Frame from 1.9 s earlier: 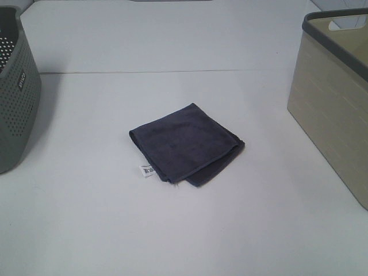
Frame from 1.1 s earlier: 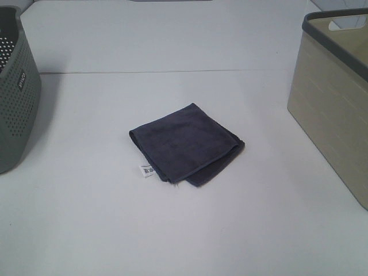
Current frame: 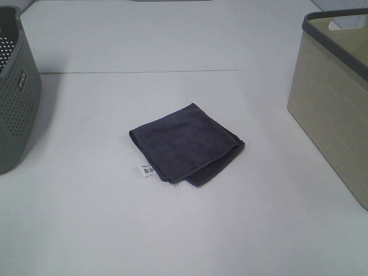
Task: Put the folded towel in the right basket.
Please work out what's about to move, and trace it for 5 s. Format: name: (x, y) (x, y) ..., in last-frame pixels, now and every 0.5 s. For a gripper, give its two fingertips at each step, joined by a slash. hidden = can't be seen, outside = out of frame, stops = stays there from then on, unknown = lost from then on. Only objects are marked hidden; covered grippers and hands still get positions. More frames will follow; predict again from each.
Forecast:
black robot gripper: outside outside outside outside outside outside (207, 63)/(253, 68) (194, 85)/(235, 90) (191, 107)/(226, 104) (193, 119)/(224, 113) (194, 128)/(223, 120)

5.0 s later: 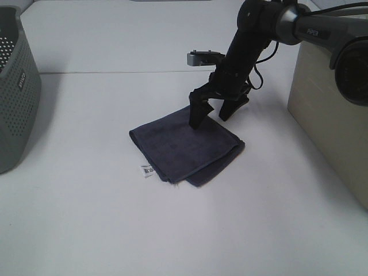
folded dark grey towel: (187, 144) (183, 147) (144, 178) (157, 166) (238, 46) hidden hidden hidden hidden hidden hidden
black robot gripper: (194, 128)/(223, 120) (174, 124)/(204, 119) (148, 154)/(152, 152) (158, 150)/(162, 147) outside outside outside outside outside outside outside

